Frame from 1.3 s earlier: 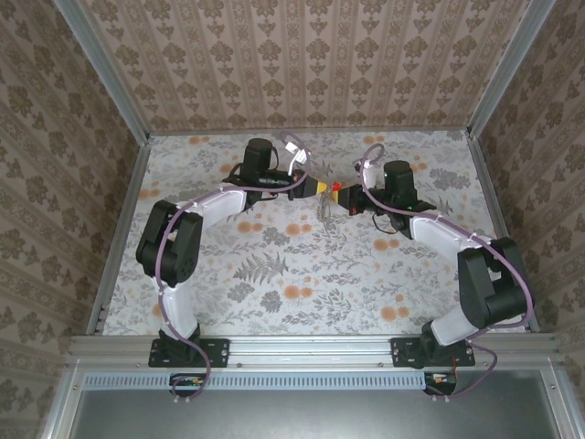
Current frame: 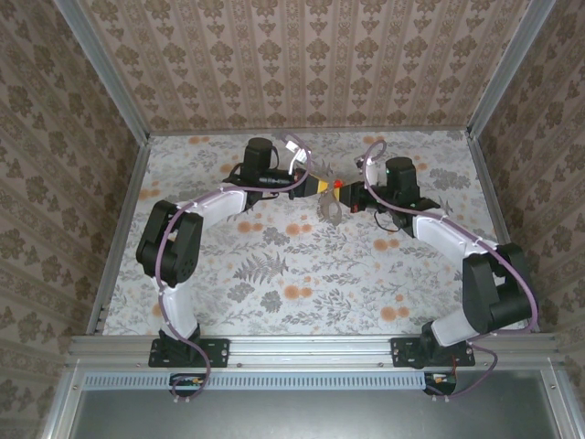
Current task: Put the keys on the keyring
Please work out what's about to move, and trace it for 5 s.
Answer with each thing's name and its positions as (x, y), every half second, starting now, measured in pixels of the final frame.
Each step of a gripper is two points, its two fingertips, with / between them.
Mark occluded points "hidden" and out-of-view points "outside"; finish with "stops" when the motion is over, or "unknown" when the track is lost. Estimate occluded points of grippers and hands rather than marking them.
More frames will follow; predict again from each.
metal keyring plate with rings: (329, 207) (339, 197) (328, 184) (311, 184) (311, 193) (316, 205) (317, 210) stops
key with red tag: (336, 187) (338, 176) (327, 161) (318, 175) (323, 204) (325, 221) (316, 236) (310, 241) stops
robot's left gripper: (326, 186)/(326, 186) (320, 178)/(322, 181) (285, 160)/(290, 162) (271, 160)/(278, 162) (272, 167)/(279, 168) (276, 168)/(282, 170) (277, 169)/(284, 171) (261, 167)/(279, 173) (198, 182)/(231, 185) (174, 216)/(206, 214) (182, 210)/(213, 211)
robot's right gripper: (336, 190)/(337, 190) (339, 183)/(339, 183) (330, 166)/(330, 166) (307, 171)/(308, 171) (322, 209)/(322, 209) (326, 228)/(327, 228) (315, 248)/(324, 248) (333, 221)/(353, 221) (380, 186)/(411, 192) (400, 196)/(434, 201) (394, 204)/(425, 205)

